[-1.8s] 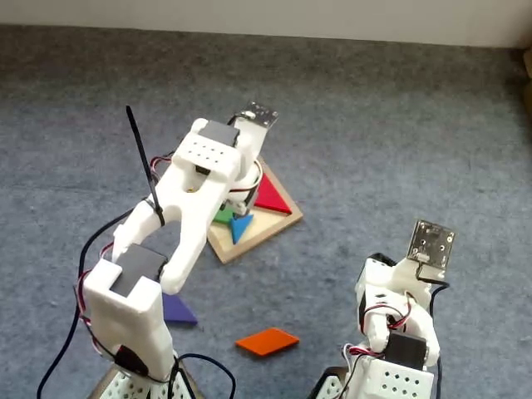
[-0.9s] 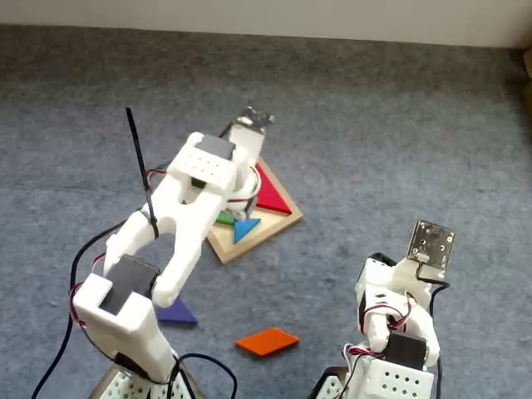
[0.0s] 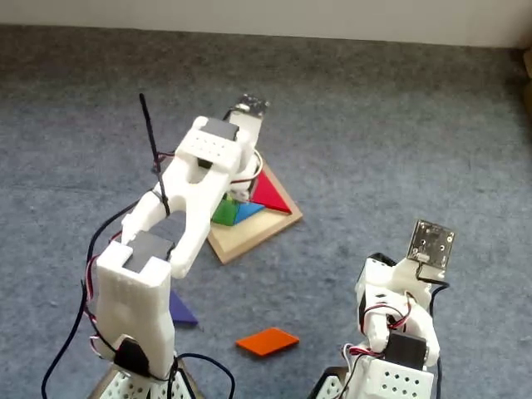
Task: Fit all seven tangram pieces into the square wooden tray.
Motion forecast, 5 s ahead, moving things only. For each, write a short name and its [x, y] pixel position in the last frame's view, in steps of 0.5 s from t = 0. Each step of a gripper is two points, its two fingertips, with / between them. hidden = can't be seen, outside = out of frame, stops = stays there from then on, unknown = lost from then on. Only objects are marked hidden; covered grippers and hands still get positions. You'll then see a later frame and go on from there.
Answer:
left gripper: [234, 199]/[244, 201] [243, 221]/[253, 224] [250, 283]/[259, 290] [259, 308]/[268, 315] [265, 328]/[273, 335] [253, 328]/[261, 336] [241, 328]/[250, 338] [239, 333]/[247, 343] [249, 343]/[256, 353] [259, 335]/[266, 343] [268, 327]/[276, 334]

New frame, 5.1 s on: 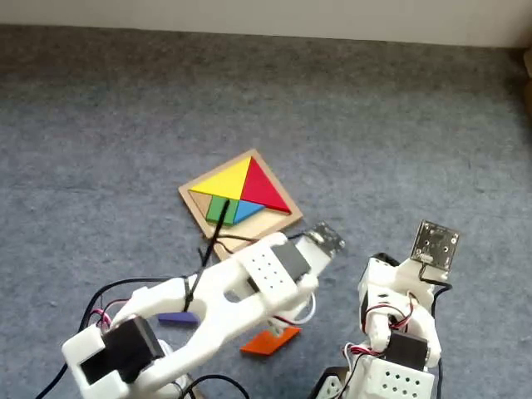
left gripper: [270, 326]/[278, 332] [279, 344]/[287, 351] [278, 349]/[285, 356] [260, 296]/[270, 301] [207, 249]/[219, 251] [140, 258]/[152, 257] stops
right gripper: [374, 257]/[385, 258] [374, 257]/[385, 258] [374, 257]/[385, 258] [374, 257]/[385, 258] [368, 261]/[379, 260] [341, 282]/[351, 273] [314, 311]/[323, 290] [288, 340]/[295, 307] [277, 352]/[283, 318] [278, 351]/[284, 326] [277, 348]/[284, 329]

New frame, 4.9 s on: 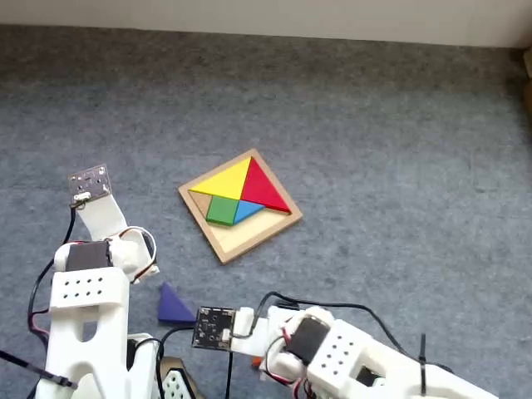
orange parallelogram: [278, 342] hidden hidden [298, 276] hidden hidden [288, 252] [273, 223] [269, 216] stops
left gripper: [138, 258]/[150, 254] [138, 258]/[150, 254] [138, 258]/[150, 254] [138, 259]/[151, 255] [139, 260]/[151, 257] [139, 260]/[151, 257] [139, 260]/[151, 257] [139, 260]/[151, 257] [141, 261]/[153, 259] [145, 264]/[158, 263] [150, 267]/[163, 268]
right gripper: [278, 350]/[283, 331] [276, 342]/[285, 323] [288, 301]/[299, 284] [286, 295]/[297, 277] [279, 300]/[290, 283] [284, 280]/[295, 262] [283, 262]/[293, 244] [271, 233]/[277, 214] [278, 236]/[285, 217] [308, 259]/[318, 241] [337, 281]/[352, 265]

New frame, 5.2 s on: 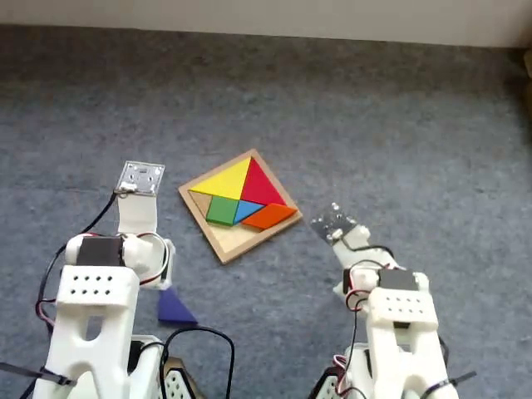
purple triangle: [174, 308] [174, 308] [174, 309] [174, 310] [174, 312] [176, 314] [182, 318] [191, 321] stops
left gripper: [152, 268]/[165, 269] [160, 282]/[175, 285] [166, 292]/[182, 296] [160, 285]/[183, 291] [154, 277]/[184, 286] [153, 288]/[179, 298] [163, 302]/[179, 314] [191, 290]/[206, 300] [186, 295]/[200, 308] [189, 277]/[204, 287] [192, 258]/[207, 267]
right gripper: [348, 290]/[365, 275] [347, 294]/[362, 281] [347, 297]/[360, 285] stops

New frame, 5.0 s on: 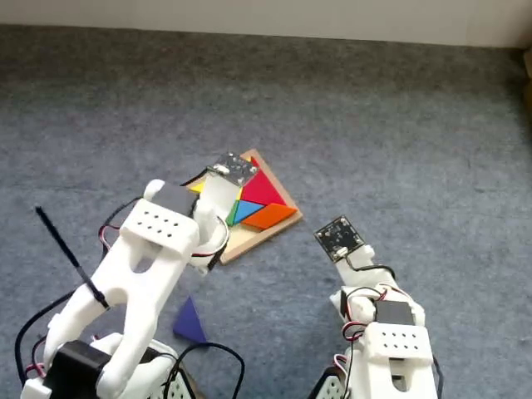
purple triangle: [190, 323] [190, 323] hidden hidden hidden hidden hidden hidden hidden hidden [229, 235]
left gripper: [192, 258]/[207, 267] [194, 279]/[209, 289] outside outside outside outside outside outside outside outside outside
right gripper: [345, 298]/[357, 288] [345, 298]/[357, 288] [314, 305]/[328, 292] [263, 316]/[279, 298] [212, 327]/[231, 304] [186, 333]/[204, 309] [184, 329]/[199, 308] [196, 312]/[210, 292] [207, 281]/[221, 262] [214, 244]/[229, 227] [216, 241]/[233, 224]

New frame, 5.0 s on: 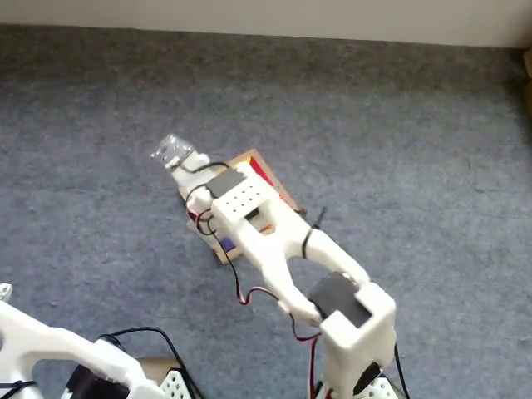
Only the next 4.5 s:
left gripper: outside outside outside outside outside [128, 263]/[143, 257] [139, 260]/[154, 256] [152, 264]/[168, 263] [152, 277]/[168, 278] [152, 280]/[168, 281]
right gripper: [216, 241]/[233, 224] [240, 230]/[255, 216] [264, 218]/[277, 209] [287, 228]/[299, 220] [309, 244]/[322, 237] [326, 260]/[339, 255] [322, 275]/[334, 271] [323, 266]/[337, 262] stops

